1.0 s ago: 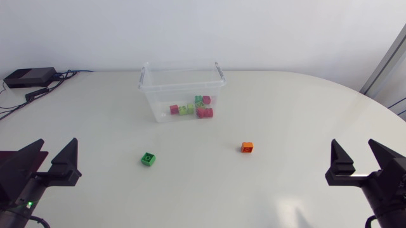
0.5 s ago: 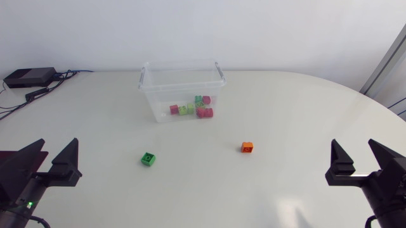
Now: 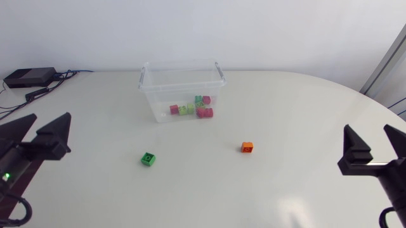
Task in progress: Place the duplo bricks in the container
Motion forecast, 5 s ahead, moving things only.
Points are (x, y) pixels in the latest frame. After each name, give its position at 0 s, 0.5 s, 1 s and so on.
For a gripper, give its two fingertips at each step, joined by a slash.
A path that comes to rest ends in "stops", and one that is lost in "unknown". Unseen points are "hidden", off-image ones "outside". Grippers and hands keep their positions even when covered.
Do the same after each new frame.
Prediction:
green duplo brick: (148, 159) (148, 159) (148, 159) (148, 158) (147, 134) (153, 103) (171, 112) stops
orange duplo brick: (247, 147) (247, 147) (247, 147) (247, 147) (248, 147) (249, 133) (247, 98) (228, 47) (197, 79) (199, 103) (199, 103)
robot's left gripper: (40, 118)/(76, 118) (100, 124)/(126, 129) (134, 149)/(153, 158) (143, 159)/(155, 166) (144, 139)/(151, 143) (148, 84)/(156, 86) (156, 75)/(172, 78) (114, 59)/(139, 61) (88, 65)/(116, 69) (51, 62)/(85, 68) (43, 93)/(81, 101)
robot's right gripper: (339, 129)/(381, 129) (323, 106)/(359, 107) (288, 118)/(318, 116) (251, 133)/(276, 130) (239, 144)/(256, 141) (247, 152)/(255, 150) (244, 110)/(253, 109) (220, 51)/(230, 50) (188, 69)/(204, 65) (212, 49)/(240, 43) (305, 82)/(346, 74)

